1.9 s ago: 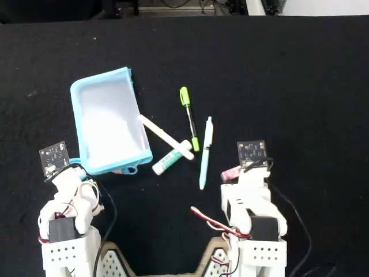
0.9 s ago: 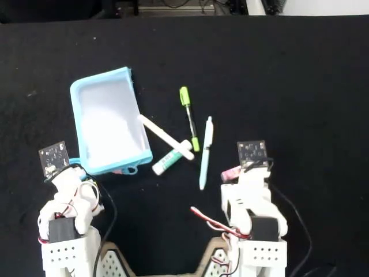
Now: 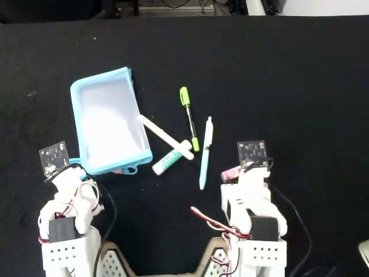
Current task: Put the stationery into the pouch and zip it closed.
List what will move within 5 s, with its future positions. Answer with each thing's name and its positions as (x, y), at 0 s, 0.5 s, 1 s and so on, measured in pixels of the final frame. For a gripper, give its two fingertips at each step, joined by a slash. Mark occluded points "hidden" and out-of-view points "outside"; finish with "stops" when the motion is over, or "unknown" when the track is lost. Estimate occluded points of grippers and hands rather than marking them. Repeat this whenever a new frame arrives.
smartphone: (368, 276) (368, 229) stops
left gripper: (86, 186)/(92, 185) (86, 186)/(92, 185) (86, 186)/(92, 185) (86, 186)/(92, 185) (79, 177)/(85, 176) (76, 163)/(82, 164) (82, 170)/(87, 171) (72, 152)/(77, 154) (59, 150)/(65, 150) (74, 162)/(80, 162) (53, 154)/(59, 152)
right gripper: (238, 180)/(244, 180) (238, 180)/(244, 180) (238, 180)/(244, 180) (238, 180)/(244, 180) (238, 169)/(244, 168) (258, 150)/(265, 149) (282, 137)/(290, 136) (283, 117)/(293, 118) (188, 126)/(197, 121) (154, 147)/(161, 142) (153, 151)/(160, 147)

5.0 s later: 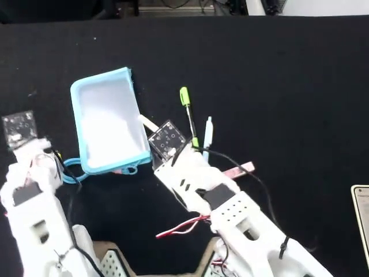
translucent zip pouch with blue trim: (111, 121) (111, 121) (111, 121) (111, 121) (111, 121) (111, 121) (111, 121) (111, 121) (107, 111) stops
left gripper: (53, 154)/(59, 152) (51, 151)/(56, 150) (70, 155)/(76, 155) (90, 158)/(96, 159) (110, 162)/(116, 164) (149, 158)/(155, 161) (123, 137)/(129, 138) (113, 171)/(118, 173) (65, 142)/(70, 143) (79, 160)/(84, 162) (89, 172)/(94, 173)
right gripper: (153, 151)/(160, 147) (153, 151)/(160, 147) (160, 148)/(167, 144) (168, 145)/(175, 140) (176, 141)/(183, 137) (192, 137)/(199, 135) (181, 144)/(188, 141) (172, 151)/(179, 148) stops

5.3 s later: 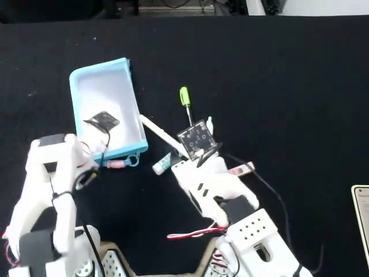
translucent zip pouch with blue trim: (107, 111) (108, 115) (109, 118) (109, 118) (109, 118) (109, 118) (109, 118) (110, 118) (109, 119) (109, 120) (107, 117)
left gripper: (91, 173)/(96, 175) (129, 171)/(133, 174) (167, 170)/(171, 174) (143, 169)/(148, 172) (119, 168)/(125, 170) (99, 165)/(105, 167) (92, 158)/(98, 160) (85, 151)/(91, 152) (96, 165)/(102, 167) (107, 179)/(113, 181) (106, 176)/(112, 179)
right gripper: (172, 151)/(179, 148) (188, 140)/(196, 138) (205, 129)/(213, 128) (190, 140)/(201, 136) (175, 152)/(189, 144) (162, 161)/(179, 150) (161, 162)/(177, 151) (160, 163)/(175, 152) (159, 161)/(174, 150) (157, 158)/(172, 148) (157, 158)/(172, 148)

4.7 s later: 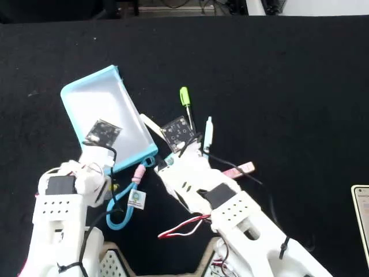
translucent zip pouch with blue trim: (109, 120) (105, 115) (101, 110) (101, 110) (101, 111) (102, 112) (102, 112) (115, 122) (119, 127) stops
left gripper: (112, 184)/(118, 186) (103, 171)/(109, 173) (94, 159)/(100, 160) (91, 155)/(96, 155) (89, 164)/(95, 165) stops
right gripper: (157, 157)/(171, 147) (157, 159)/(172, 148) (158, 160)/(172, 149) (140, 160)/(155, 149) (133, 161)/(146, 151) (138, 157)/(147, 151) (144, 152)/(149, 149) (168, 152)/(172, 149) (168, 156)/(172, 153) stops

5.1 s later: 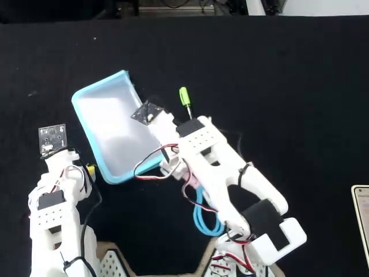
translucent zip pouch with blue trim: (121, 128) (123, 131) (123, 131) (122, 119) (127, 107) (132, 95) (145, 98) (144, 103) (141, 104) stops
left gripper: (89, 166)/(95, 166) (89, 166)/(95, 166) (89, 166)/(95, 166) (83, 155)/(89, 155) (100, 147)/(106, 148) (117, 139)/(123, 141) (114, 146)/(120, 148) (108, 157)/(114, 158) (92, 157)/(98, 157) (85, 153)/(90, 154) (96, 146)/(102, 147)
right gripper: (169, 156)/(173, 153) (172, 163)/(176, 160) (170, 160)/(174, 157) (161, 130)/(165, 127) (149, 120)/(153, 117) (137, 110)/(141, 107) (129, 116)/(134, 112) (123, 126)/(127, 123) (124, 128)/(129, 124) (125, 129)/(130, 125) (128, 132)/(133, 128)

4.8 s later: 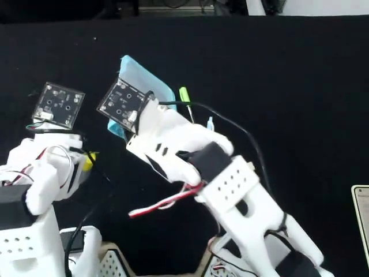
translucent zip pouch with blue trim: (141, 104) (142, 107) (142, 109) (142, 109) (142, 108) (142, 107) (144, 107) (149, 112) (155, 117) (156, 120) (156, 122)
lime green capped pen: (192, 119) (192, 119) (192, 119) (192, 119) (192, 119) (192, 119) (193, 119) (195, 118) (198, 118) stops
left gripper: (93, 152)/(98, 154) (101, 138)/(107, 138) (106, 127)/(113, 126) (110, 123)/(117, 123) (113, 123)/(119, 123) (114, 121)/(119, 123) (115, 119)/(120, 122) (115, 116)/(120, 118) (115, 113)/(119, 114) (118, 112)/(122, 113) (121, 112)/(125, 113)
right gripper: (126, 130)/(131, 126) (130, 135)/(135, 131) (132, 137)/(137, 133) (132, 137)/(137, 133) (132, 137)/(137, 133) (132, 137)/(137, 133) (134, 138)/(139, 134) (141, 145)/(148, 140) (149, 153)/(157, 145) (153, 150)/(162, 142) (156, 144)/(166, 136)

